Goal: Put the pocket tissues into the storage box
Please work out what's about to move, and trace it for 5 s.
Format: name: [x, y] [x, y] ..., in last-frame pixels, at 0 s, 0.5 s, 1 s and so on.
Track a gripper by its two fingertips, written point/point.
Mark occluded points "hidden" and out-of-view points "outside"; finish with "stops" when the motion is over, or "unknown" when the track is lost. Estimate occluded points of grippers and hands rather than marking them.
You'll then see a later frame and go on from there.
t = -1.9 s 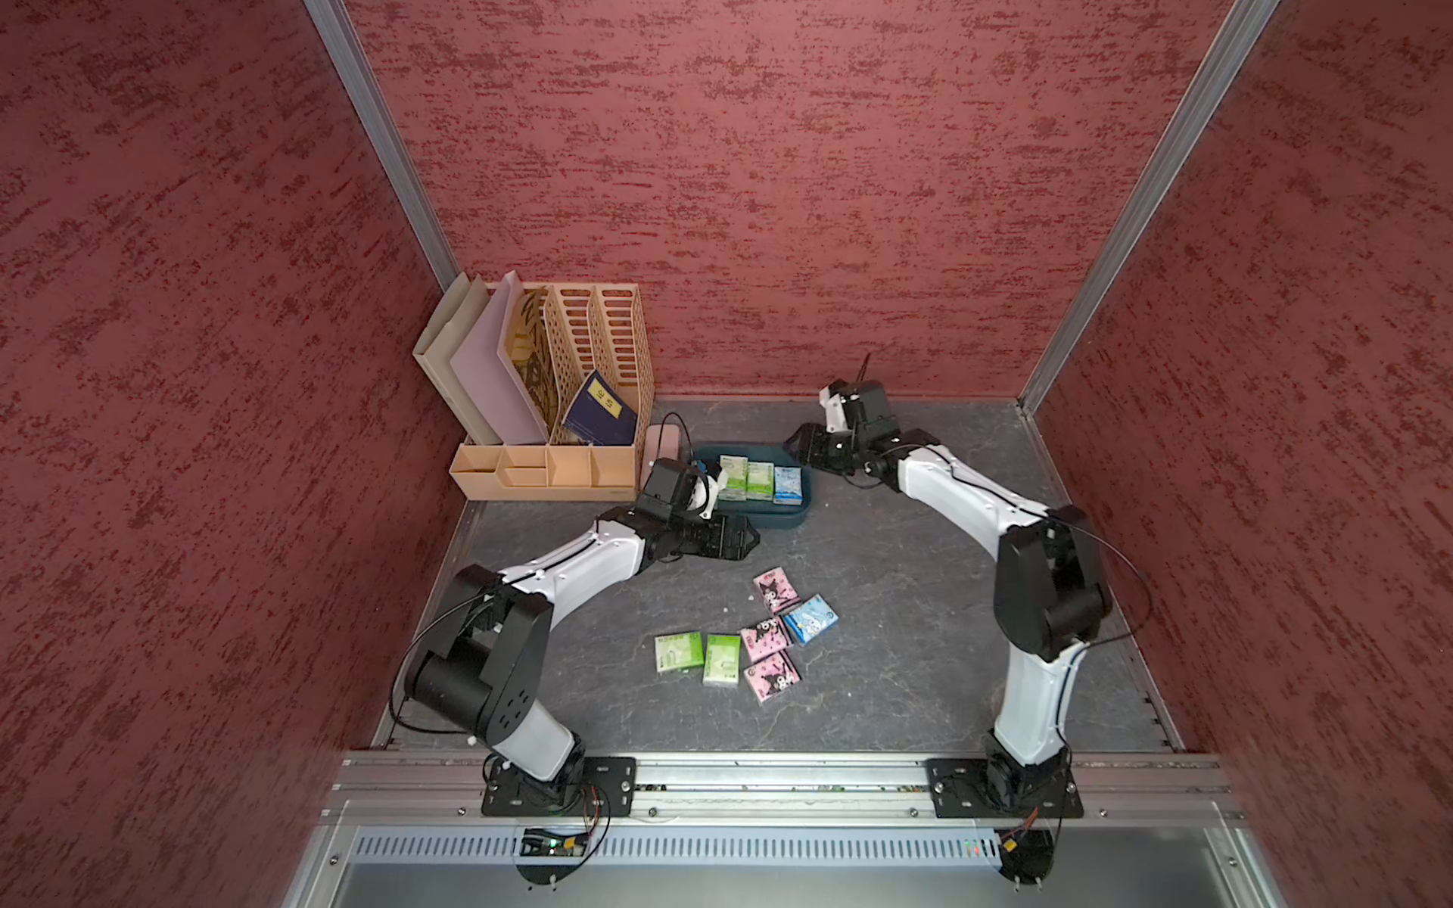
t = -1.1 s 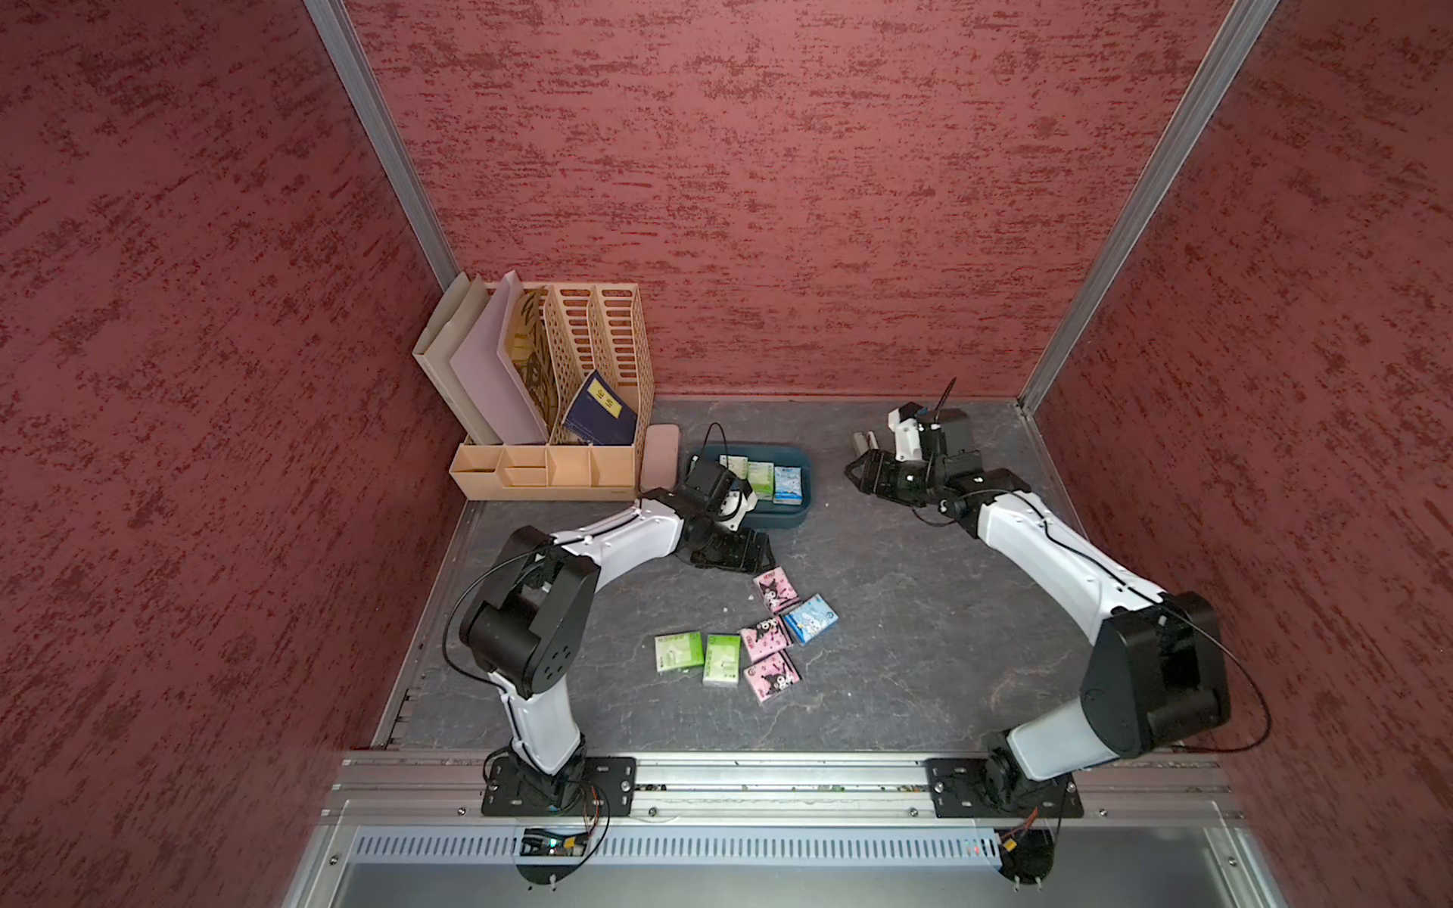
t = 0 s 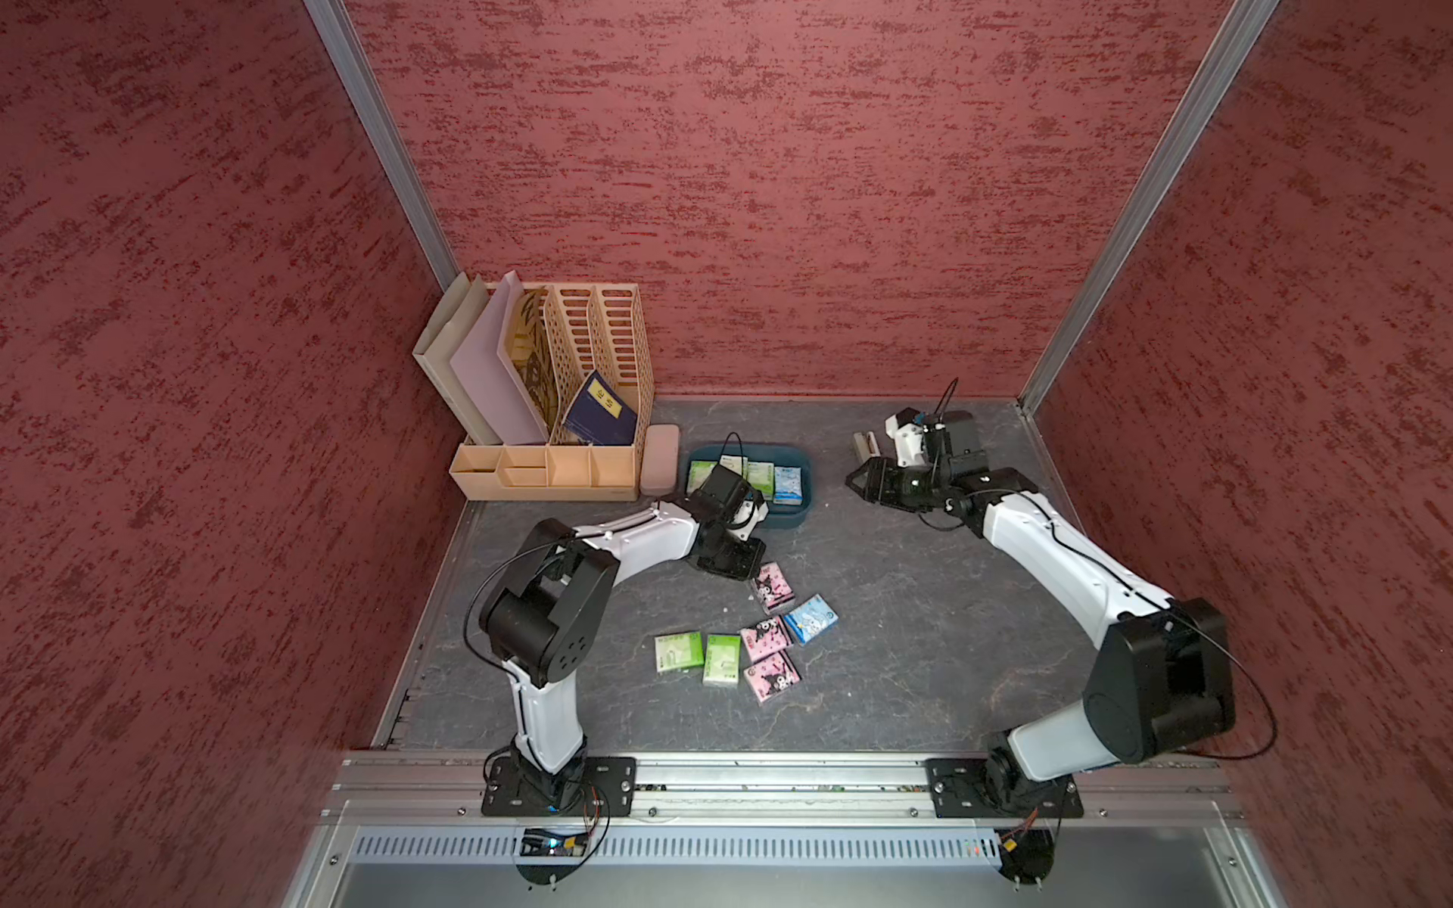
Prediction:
pink tissue pack: [772, 583] [772, 529] [766, 522] [758, 522] [752, 513] [756, 477] [762, 465] stops
robot's left gripper: [757, 573]/[757, 573] [754, 510]/[755, 511] [751, 507]/[751, 508] [742, 503]/[743, 504] [707, 486]/[754, 512] [660, 479]/[712, 491] [664, 486]/[713, 500] [665, 489]/[714, 502] [664, 489]/[714, 502] [663, 486]/[713, 498] [669, 506]/[719, 518]
robot's right gripper: [848, 480]/[870, 487] [810, 494]/[826, 495] [771, 523]/[789, 517] [756, 528]/[771, 522] [755, 519]/[760, 518] [760, 483]/[764, 484] [770, 463]/[774, 465] [767, 470]/[771, 472] [758, 470]/[774, 476] [762, 459]/[783, 465] [786, 430]/[812, 435]

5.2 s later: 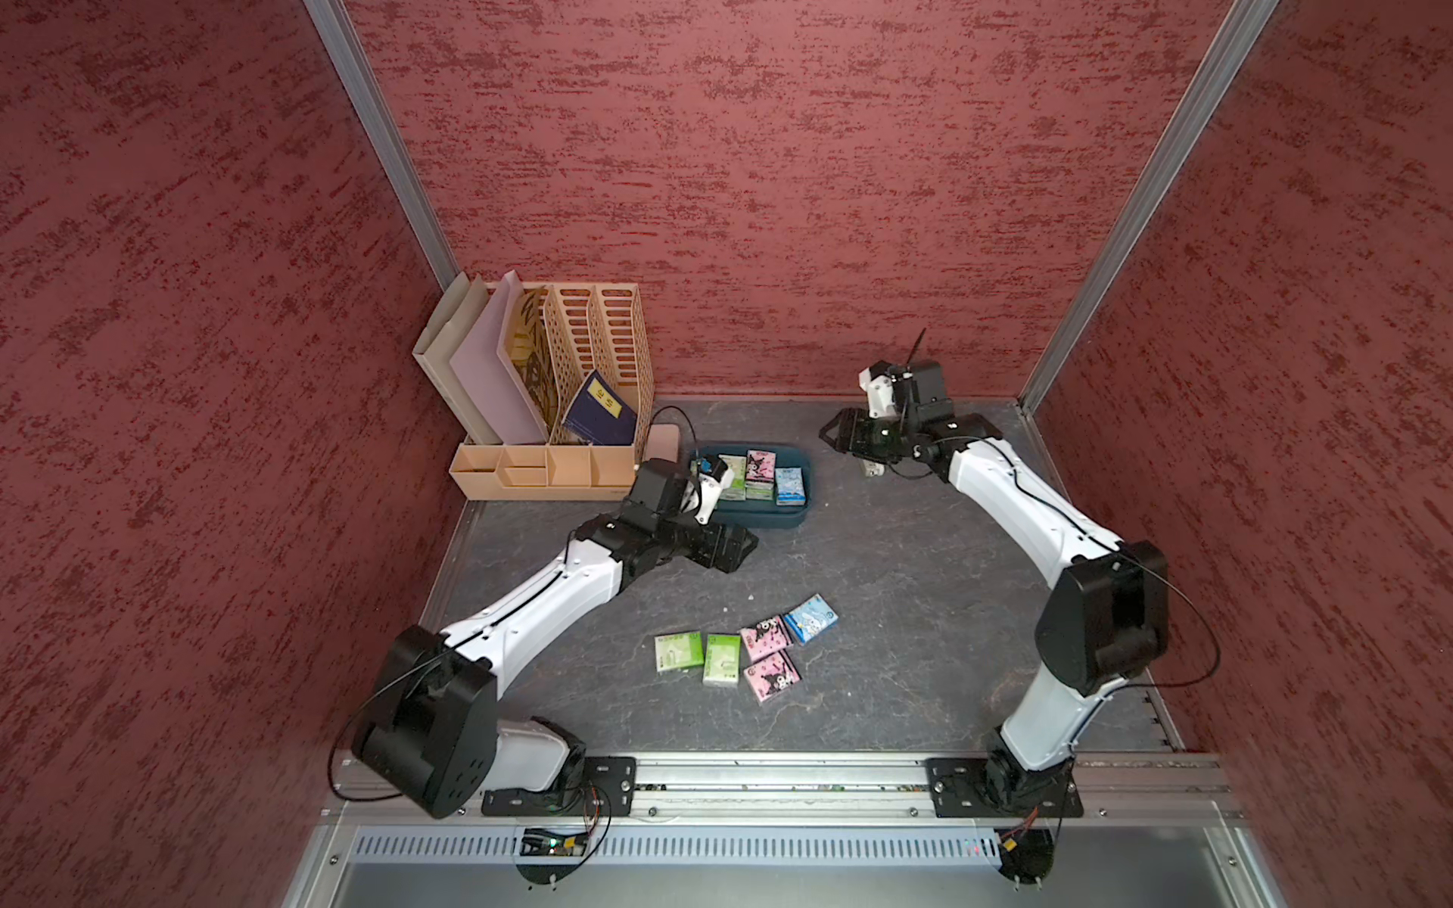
blue tissue pack: [810, 617] [810, 617] [810, 617] [810, 617] [811, 618] [812, 619] [806, 602] [783, 539] [766, 509] [760, 509] [764, 493]
robot's left gripper: [710, 522]/[755, 543] [771, 552]/[805, 579] [787, 579]/[812, 603] [796, 597]/[812, 612] [801, 608]/[807, 613] [805, 611]/[805, 612] [796, 591]/[797, 592] [769, 527]/[769, 528] [753, 507]/[753, 508] [749, 510]/[749, 511] [719, 497]/[763, 513]
robot's right gripper: [822, 433]/[845, 440] [854, 493]/[875, 502] [860, 492]/[881, 501] [866, 495]/[887, 504] [872, 497]/[893, 506] [876, 496]/[897, 505] [876, 492]/[900, 503] [838, 499]/[858, 509] [777, 511]/[794, 519] [762, 503]/[768, 506] [769, 480]/[771, 480]

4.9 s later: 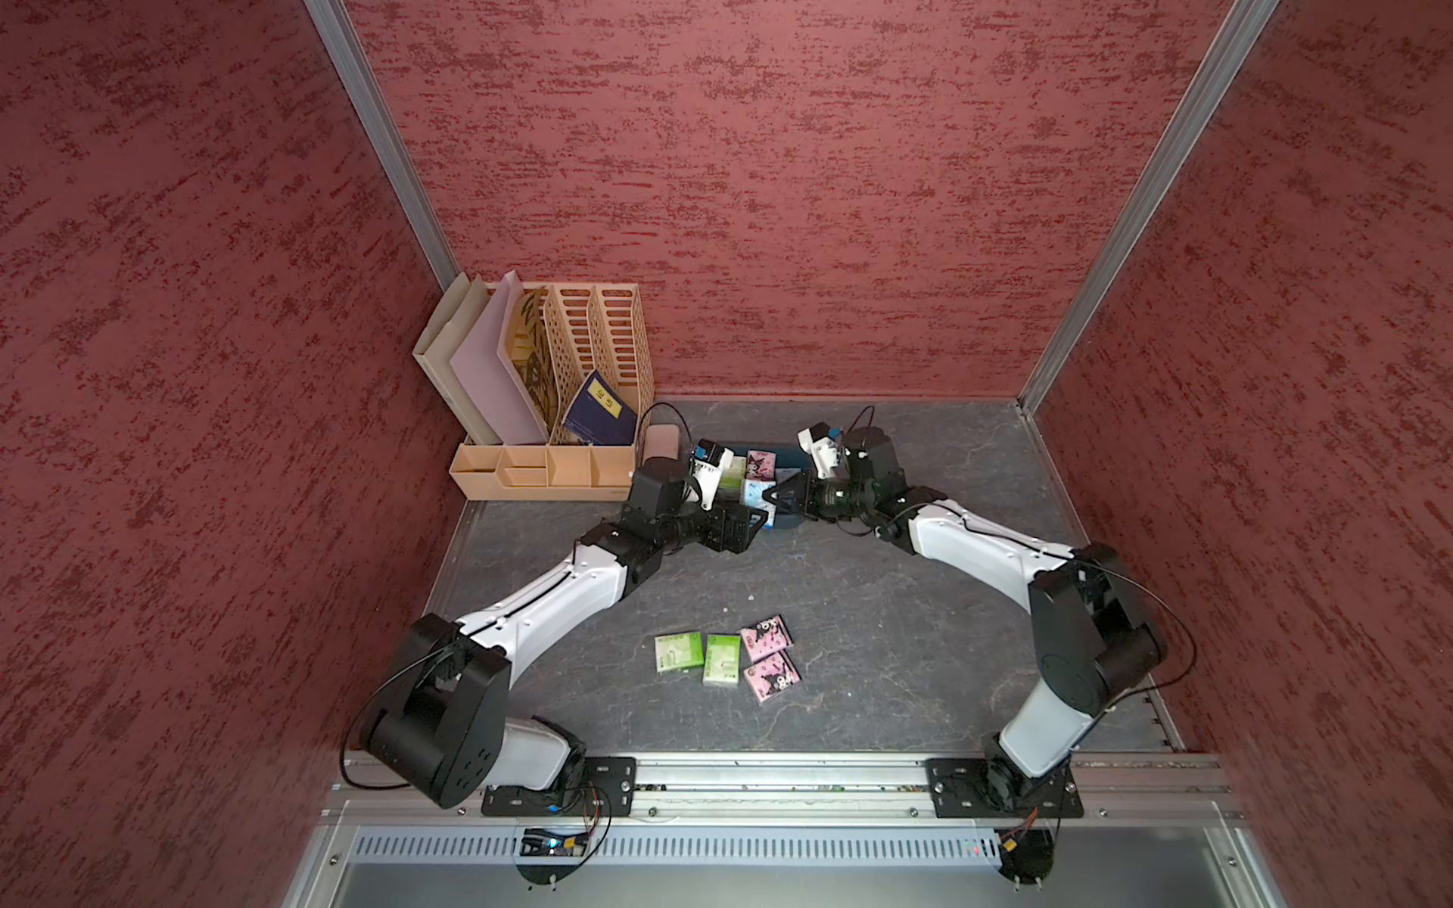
blue tissue pack: [758, 502] [788, 461] stops
robot's left gripper: [724, 499]/[766, 516] [708, 499]/[753, 515] [701, 505]/[746, 520] [699, 510]/[744, 525] [697, 517]/[742, 532] [695, 514]/[741, 530] [697, 522]/[742, 539] [748, 559]/[781, 582] [753, 592]/[783, 615] [753, 612]/[781, 633] [759, 624]/[770, 632]
robot's right gripper: [765, 496]/[767, 496] [794, 454]/[797, 454] [795, 464]/[798, 465] [798, 464]/[801, 464] [789, 456]/[806, 460] [796, 440]/[817, 444] [811, 448]/[832, 451] [823, 506]/[843, 511] stops

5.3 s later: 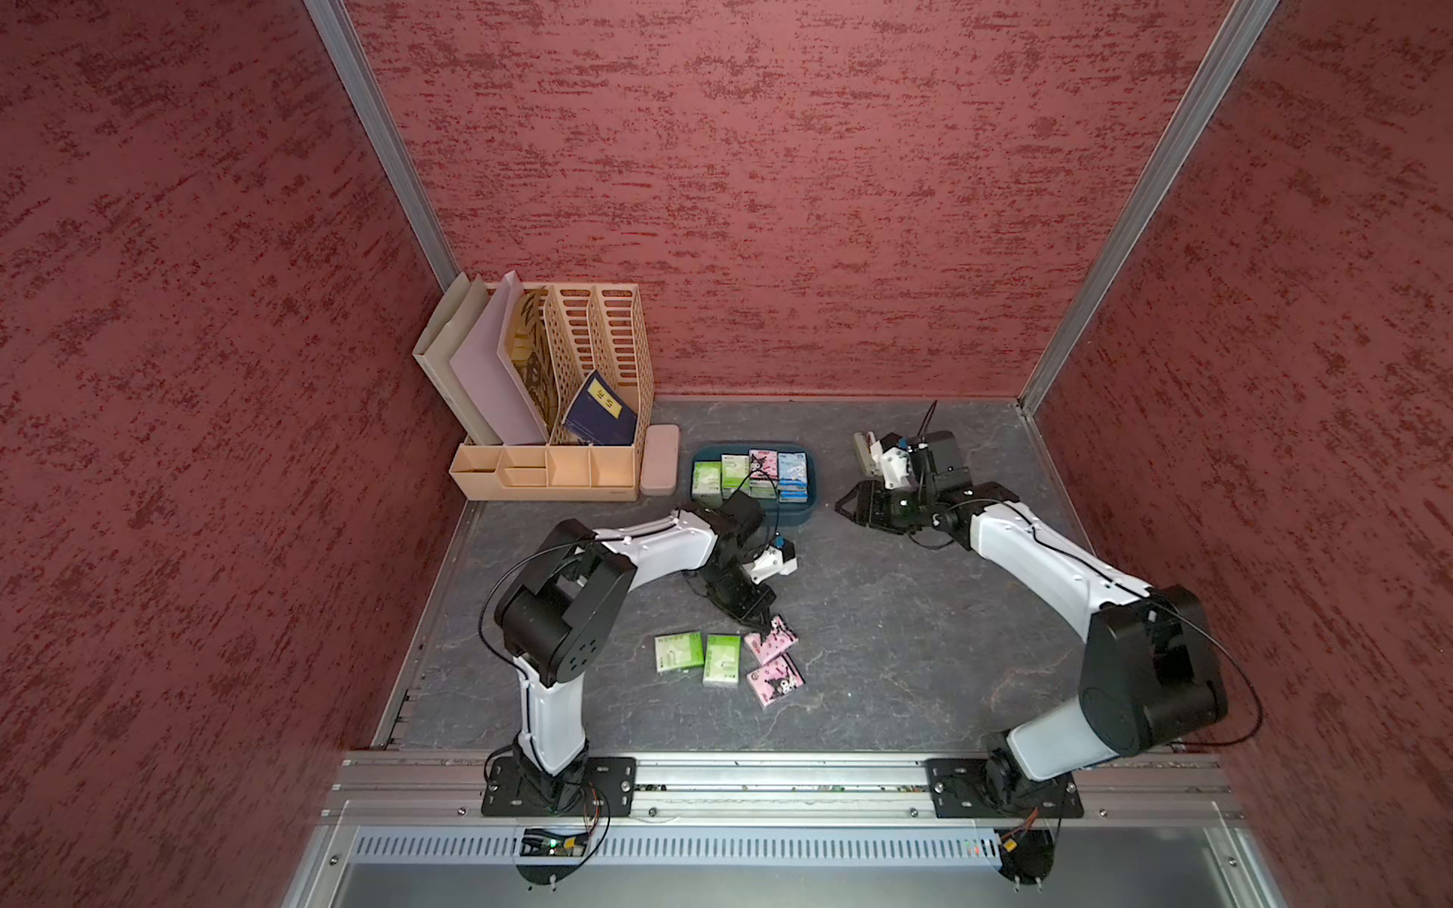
pink tissue pack: [770, 640] [765, 587] [761, 534] [757, 503] [753, 506] [748, 496] [745, 477] [745, 491] [736, 498] [730, 516] [729, 518]
robot's left gripper: [767, 630]/[767, 631] [761, 560]/[762, 560] [756, 504]/[757, 504] [748, 495]/[749, 495] [744, 502]/[744, 502] [718, 496]/[760, 502] [661, 491]/[707, 490] [638, 495]/[685, 489] stops
robot's right gripper: [837, 507]/[857, 513] [837, 498]/[856, 504] [783, 513]/[801, 515] [766, 500]/[782, 502] [757, 502]/[765, 504] [758, 492]/[759, 492] [752, 464]/[752, 463] [749, 479]/[749, 478] [737, 486]/[737, 485] [725, 511]/[735, 492] [730, 481]/[732, 480]

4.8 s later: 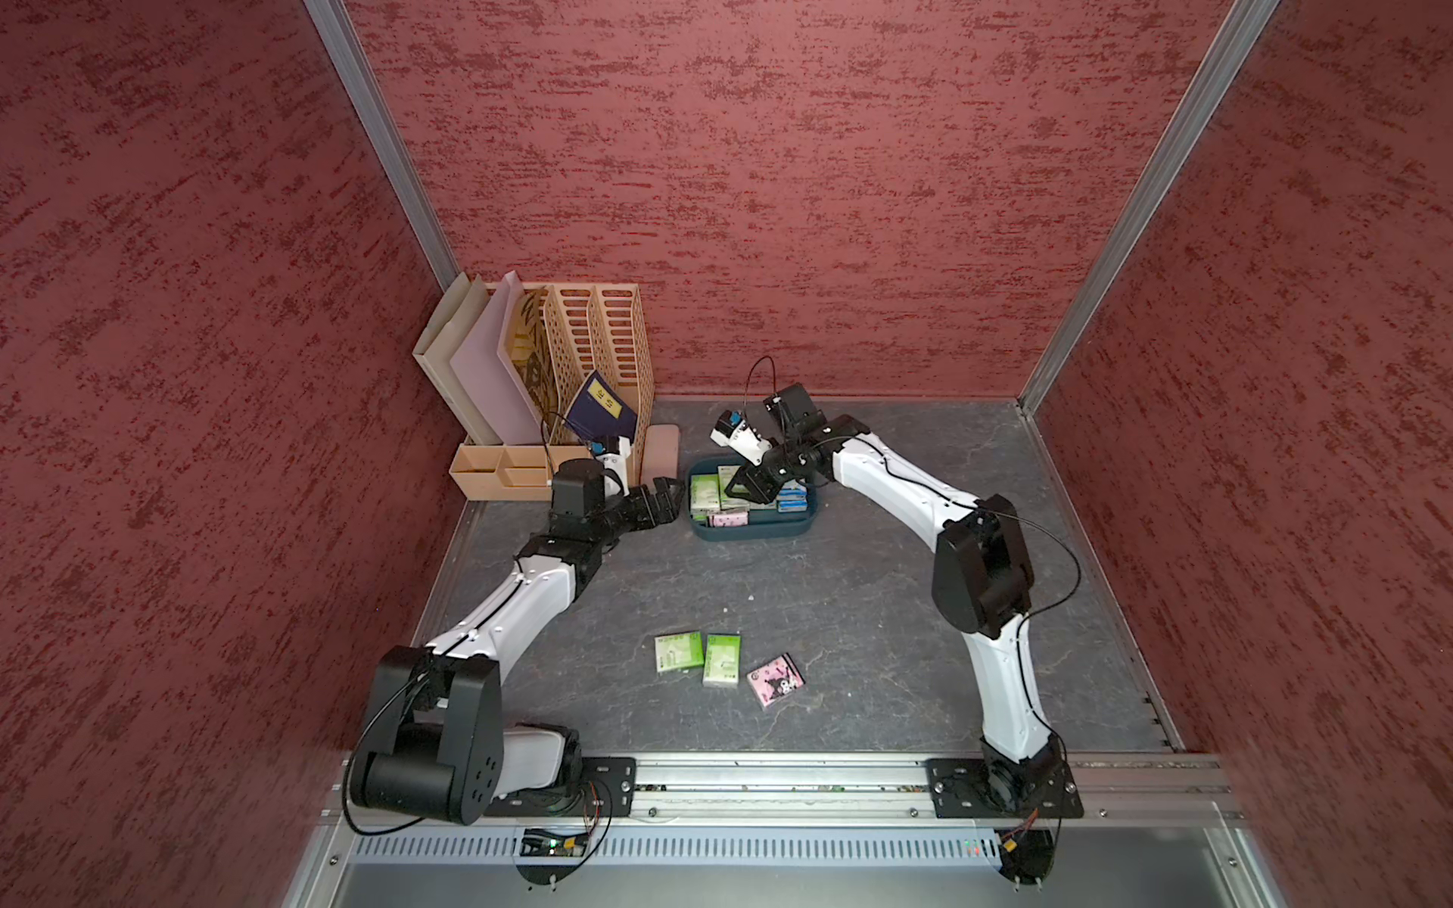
green tissue pack: [679, 651] [679, 651] [679, 651] [679, 651] [679, 651] [679, 651] [678, 651] [677, 651] [677, 651] [678, 632] [689, 582]
robot's left gripper: [640, 492]/[684, 485] [642, 492]/[685, 484] [644, 492]/[687, 485] [644, 494]/[687, 486] [651, 503]/[694, 497] [682, 536]/[729, 541] [664, 575]/[712, 595] [660, 609]/[697, 638] [677, 632]/[700, 650] [687, 635]/[688, 636] [692, 519]/[693, 519]
robot's right gripper: [727, 493]/[736, 482] [747, 504]/[748, 504] [756, 516]/[756, 516] [744, 519]/[744, 519] [741, 520]/[757, 514] [776, 472]/[796, 466] [798, 505]/[816, 499] [802, 520]/[820, 515] [800, 524]/[817, 519] [800, 526]/[817, 521] [787, 509]/[805, 505]

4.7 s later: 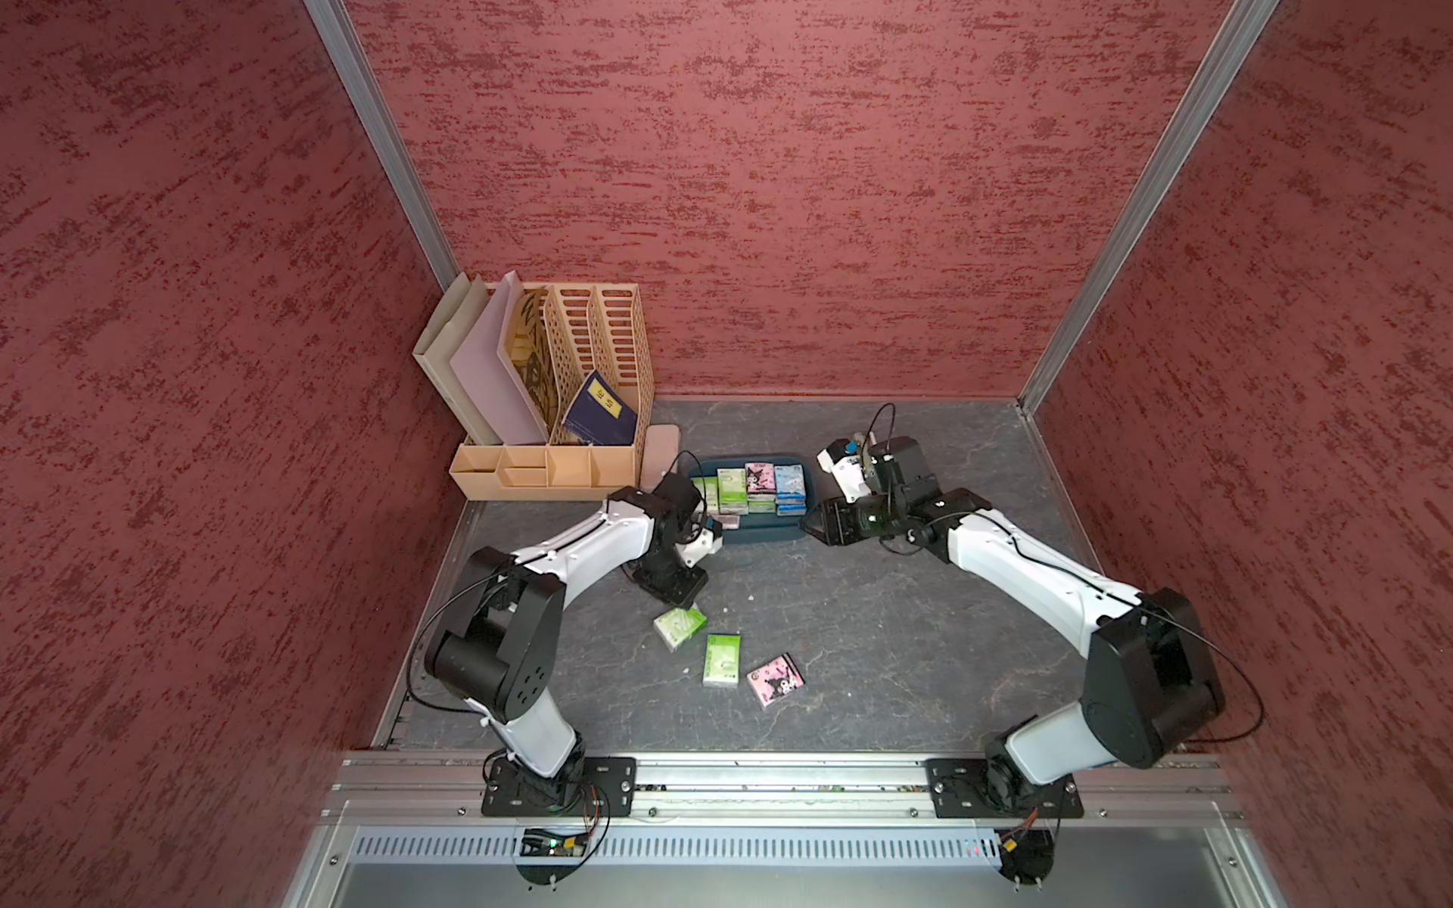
green tissue pack: [679, 624] [695, 554] [706, 497] [699, 499] [735, 496] [758, 493] [754, 503] [756, 512] [765, 518] stops
robot's left gripper: [687, 605]/[688, 606] [693, 486]/[695, 486] [694, 477]/[695, 478] [689, 482]/[690, 482] [653, 480]/[700, 479] [638, 487]/[687, 482] stops
robot's right gripper: [799, 524]/[817, 519] [764, 511]/[782, 506] [701, 516]/[721, 508] [700, 507]/[709, 503] [719, 513]/[725, 511] [771, 499]/[775, 493] [770, 513]/[773, 506] [763, 515]/[765, 509] [756, 526]/[766, 505] [771, 502]/[785, 484] [772, 527]/[784, 512]

